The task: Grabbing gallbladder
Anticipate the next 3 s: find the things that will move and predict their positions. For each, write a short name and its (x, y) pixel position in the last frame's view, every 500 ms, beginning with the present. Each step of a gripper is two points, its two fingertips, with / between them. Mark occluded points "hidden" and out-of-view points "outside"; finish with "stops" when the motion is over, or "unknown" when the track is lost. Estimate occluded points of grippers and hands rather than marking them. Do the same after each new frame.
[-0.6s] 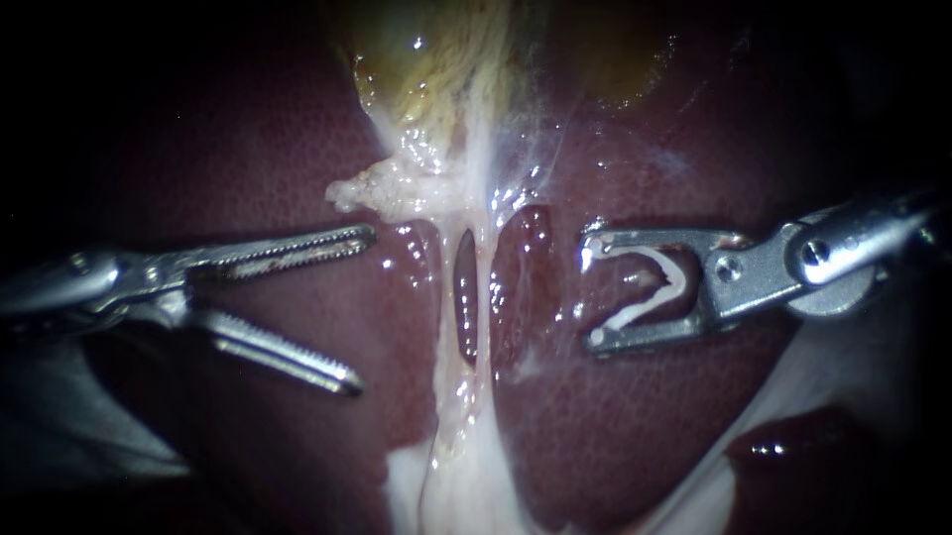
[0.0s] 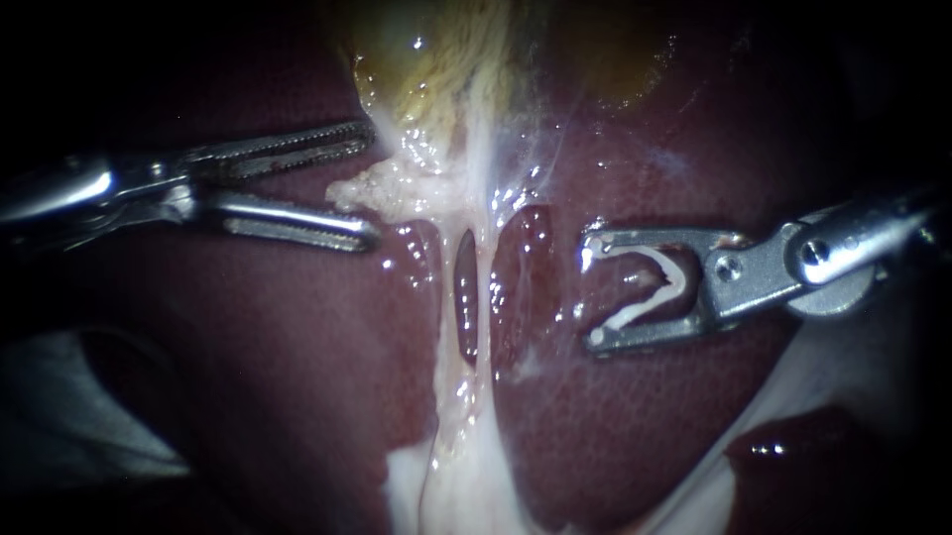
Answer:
yellow-green gallbladder: (437, 89) (437, 89) (437, 89) (437, 88) (436, 86) (428, 75) (419, 67)
left gripper: (372, 132)/(378, 238) (383, 152)/(390, 237) (392, 170)/(399, 233) (389, 183)/(393, 219) (378, 187)/(380, 201) (339, 155)/(340, 169) (312, 134)/(314, 147)

